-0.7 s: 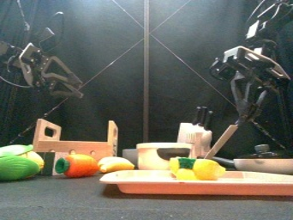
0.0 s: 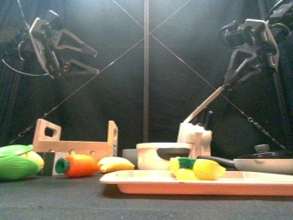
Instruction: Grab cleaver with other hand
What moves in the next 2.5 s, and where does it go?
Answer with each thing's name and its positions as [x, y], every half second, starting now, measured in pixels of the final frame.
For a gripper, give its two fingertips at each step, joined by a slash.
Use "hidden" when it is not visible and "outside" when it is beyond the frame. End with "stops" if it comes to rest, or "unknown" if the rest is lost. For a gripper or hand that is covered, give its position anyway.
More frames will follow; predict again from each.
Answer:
wooden toy cleaver: [205, 103] [187, 81] [184, 72] [182, 65] [182, 63] [183, 60]
left gripper: [97, 55]/[98, 72] [132, 57]/[128, 79] [148, 62]/[147, 89] [154, 69]/[156, 93] [162, 56]/[166, 80] [160, 52]/[166, 78]
right gripper: [222, 87]/[224, 90] [205, 67]/[206, 70] [200, 58]/[202, 61] [199, 50]/[201, 53] [198, 48]/[201, 51] [198, 45]/[201, 49]

